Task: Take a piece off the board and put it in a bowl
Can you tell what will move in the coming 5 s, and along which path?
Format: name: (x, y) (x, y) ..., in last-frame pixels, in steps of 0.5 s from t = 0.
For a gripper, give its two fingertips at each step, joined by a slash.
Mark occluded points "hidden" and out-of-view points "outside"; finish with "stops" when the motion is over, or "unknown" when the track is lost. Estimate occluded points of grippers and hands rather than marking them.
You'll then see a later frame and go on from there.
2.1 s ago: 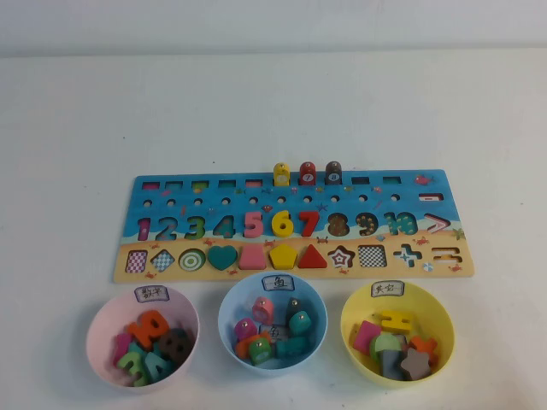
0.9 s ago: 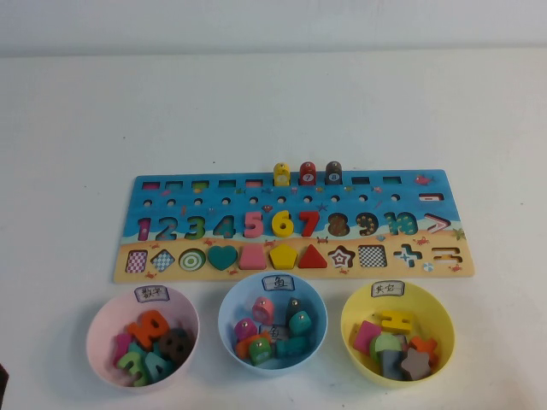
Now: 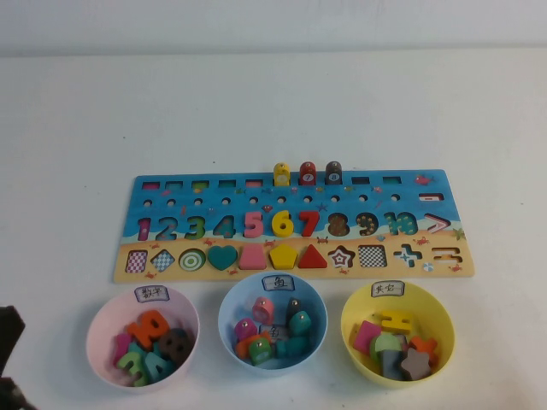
robot's left gripper: (5, 318)/(5, 318) (75, 284)/(75, 284) (135, 225)/(135, 225) (200, 216)/(200, 216) (206, 208)/(208, 237) (227, 227)/(223, 258) (222, 234)/(218, 264) (225, 237)/(221, 266) (224, 238)/(220, 266) (224, 238)/(220, 266) (225, 220)/(226, 247)

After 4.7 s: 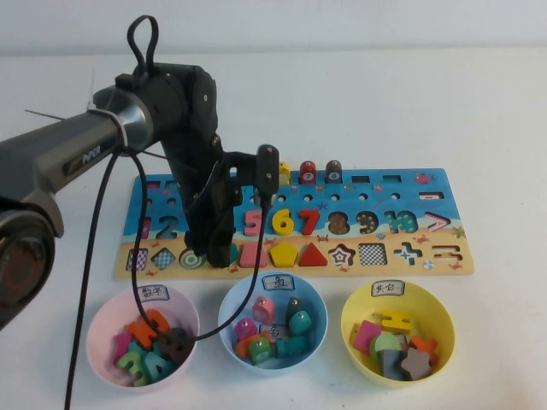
robot's left gripper: (224, 232)/(221, 260) (225, 220)/(226, 247) (229, 224)/(230, 251) (223, 225)/(227, 251) (228, 217)/(236, 243) (207, 225)/(210, 255) (216, 210)/(213, 242) (219, 225)/(215, 256) (224, 233)/(220, 263) (225, 232)/(221, 262) (226, 241)/(222, 270)

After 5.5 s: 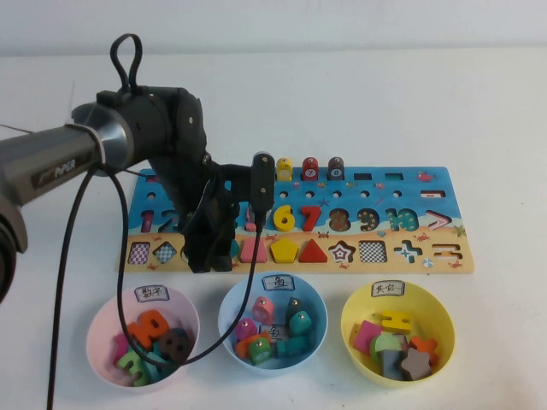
teal heart piece: (224, 250) hidden hidden (367, 272) (369, 305) (370, 327) (367, 333) (367, 341) stops
robot's left gripper: (226, 242)/(224, 266) (228, 233)/(226, 252) (230, 193)/(235, 211) (290, 211)/(305, 224) (385, 293)/(400, 315) (370, 312)/(383, 333) (363, 326)/(377, 346) (369, 325)/(387, 352) (399, 293)/(402, 298) (368, 248)/(369, 248) (249, 315)/(250, 315)

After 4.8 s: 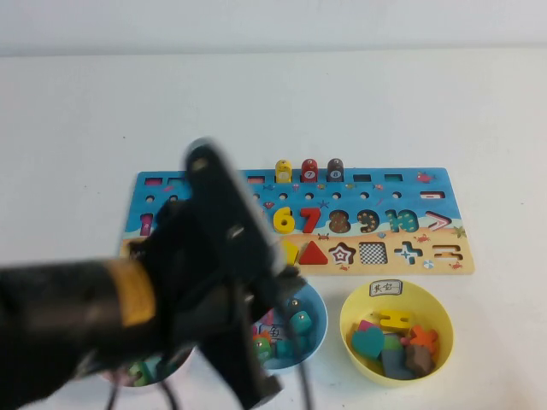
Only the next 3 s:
robot's left gripper: (297, 276)/(297, 276) (227, 346)/(227, 346) (221, 316)/(221, 317) (43, 313)/(44, 313) outside outside outside

